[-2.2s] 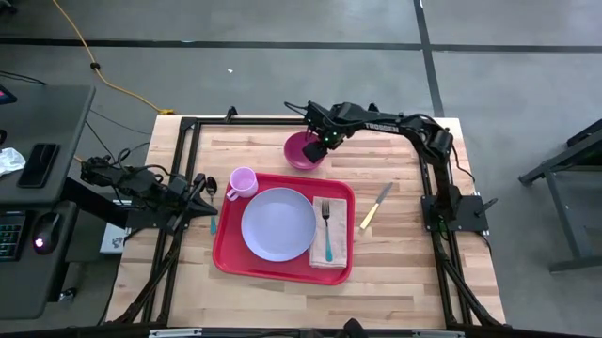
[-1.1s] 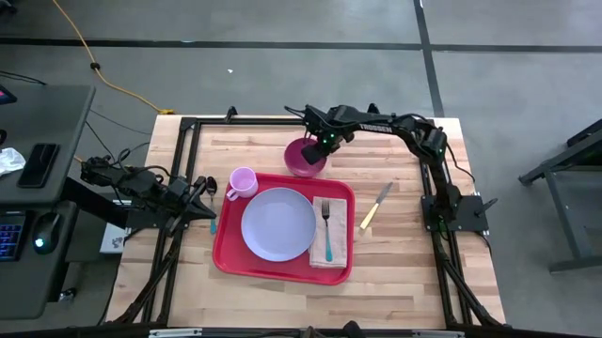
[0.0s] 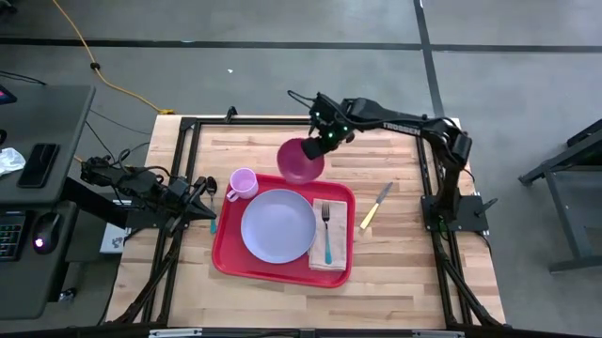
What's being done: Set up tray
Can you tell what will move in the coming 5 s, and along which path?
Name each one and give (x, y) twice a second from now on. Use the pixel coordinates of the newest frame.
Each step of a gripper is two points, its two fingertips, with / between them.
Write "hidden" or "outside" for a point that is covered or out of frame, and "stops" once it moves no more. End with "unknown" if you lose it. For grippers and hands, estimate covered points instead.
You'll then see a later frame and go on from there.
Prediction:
magenta bowl: (300, 161) (290, 198) (278, 207) (276, 216) (278, 224) stops
robot's right gripper: (314, 154)/(314, 154) (305, 189)/(305, 189) (294, 198)/(294, 198) (292, 206)/(292, 206) (296, 215)/(296, 215) (296, 215)/(296, 215) (293, 213)/(293, 213) (292, 212)/(292, 212) (292, 213)/(292, 213) (290, 213)/(294, 210) (288, 210)/(293, 207)

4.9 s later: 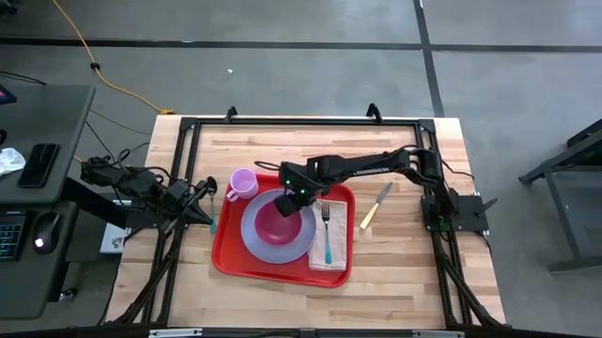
robot's left gripper: (213, 222)/(212, 223) (213, 222)/(212, 223) (213, 221)/(212, 222) (219, 215)/(219, 216) (215, 213)/(215, 213) (222, 193)/(222, 193) (200, 173)/(201, 173) (199, 171)/(200, 172) (191, 170)/(192, 170) (198, 162)/(199, 162) (207, 157)/(208, 158)
robot's right gripper: (289, 210)/(294, 207) (287, 209)/(292, 207) (288, 178)/(293, 175) (306, 135)/(311, 131) (313, 129)/(319, 124) stops

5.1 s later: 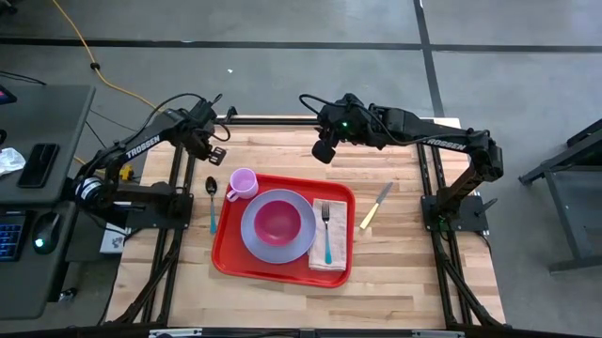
spoon with teal handle: (212, 205) (212, 205) (212, 205) (212, 205) (212, 205) (212, 205) (212, 205) (212, 205) (210, 204) (204, 203) (197, 202)
robot's left gripper: (206, 157)/(207, 158) (206, 158)/(207, 159) (204, 162)/(205, 162) (202, 169)/(202, 170) (202, 171)/(205, 176) (207, 171)/(211, 180) (203, 178)/(207, 188) (208, 172)/(212, 182) (208, 173)/(212, 183) (208, 176)/(211, 184) (210, 179)/(211, 179)
robot's right gripper: (315, 129)/(319, 122) (321, 134)/(325, 128) (318, 137)/(321, 132) (327, 135)/(330, 130) (333, 140)/(336, 136) (332, 144)/(334, 140) stops

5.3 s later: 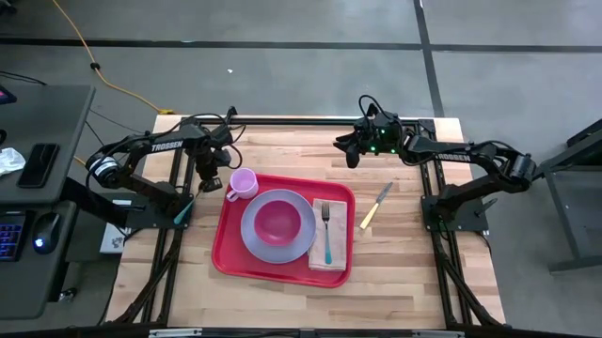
spoon with teal handle: (193, 201) (197, 194) (205, 180) (215, 142) (263, 129) (305, 120) (321, 120) (325, 115) (329, 116) stops
robot's left gripper: (209, 179)/(209, 179) (213, 170)/(213, 170) (216, 152)/(216, 152) (218, 113)/(218, 113) (247, 72)/(247, 72) (292, 84)/(292, 84) (305, 84)/(305, 84) (309, 82)/(309, 82) (314, 84)/(314, 84) (315, 89)/(315, 89) (314, 90)/(314, 90)
robot's right gripper: (332, 144)/(334, 140) (332, 144)/(334, 140) (332, 144)/(334, 140) (328, 138)/(330, 134) (314, 141)/(316, 133) (320, 130)/(324, 124) (325, 129)/(330, 123) (322, 125)/(330, 117) (325, 123)/(334, 116) stops

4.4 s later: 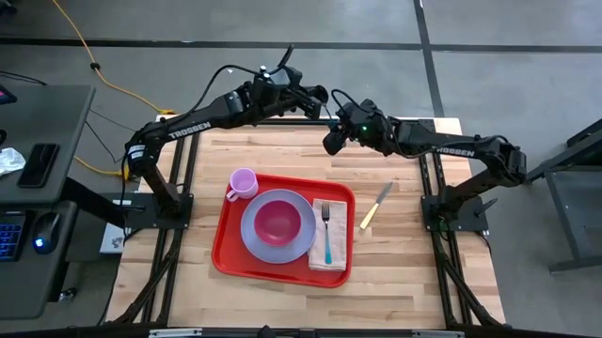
spoon with teal handle: (330, 117) (331, 117) (331, 117) (331, 117) (331, 118) (332, 121) (334, 131) (338, 151) (334, 180) (339, 204) (343, 216)
robot's left gripper: (315, 88)/(315, 88) (314, 90)/(314, 90) (314, 90)/(314, 90) (314, 91)/(315, 91) (314, 89)/(317, 91) (310, 86)/(315, 89) (305, 89)/(310, 93) (243, 91)/(248, 94) (215, 84)/(220, 87) stops
robot's right gripper: (326, 122)/(334, 114) (327, 120)/(333, 115) (328, 119)/(329, 119) (328, 119)/(328, 119) (329, 120)/(329, 120) (329, 120)/(329, 120) (331, 127)/(331, 127) (333, 149)/(333, 149) (328, 181)/(328, 181) (336, 214)/(336, 214) (350, 223)/(350, 223)

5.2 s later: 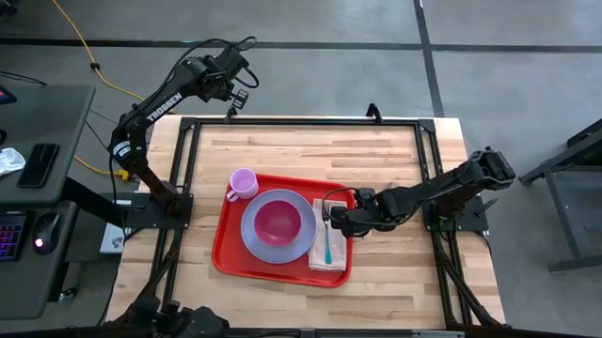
spoon with teal handle: (343, 219) (342, 188) (336, 170) (334, 165) (330, 166) (327, 162) (331, 147) (330, 143) (331, 138) stops
robot's left gripper: (216, 86)/(221, 89) (247, 107)/(251, 110) (257, 111)/(260, 114) (258, 114)/(261, 117) (283, 122)/(284, 125) (297, 125)/(297, 128) (309, 125)/(310, 126) (315, 117)/(316, 118) (316, 118)/(316, 120) (313, 119)/(313, 120) (317, 123)/(317, 125)
robot's right gripper: (350, 222)/(350, 222) (338, 185)/(338, 185) (321, 165)/(321, 165) (333, 164)/(333, 164) (328, 164)/(328, 164) (325, 159)/(325, 159) (329, 146)/(329, 146) (330, 143)/(330, 143) (330, 135)/(330, 135) stops

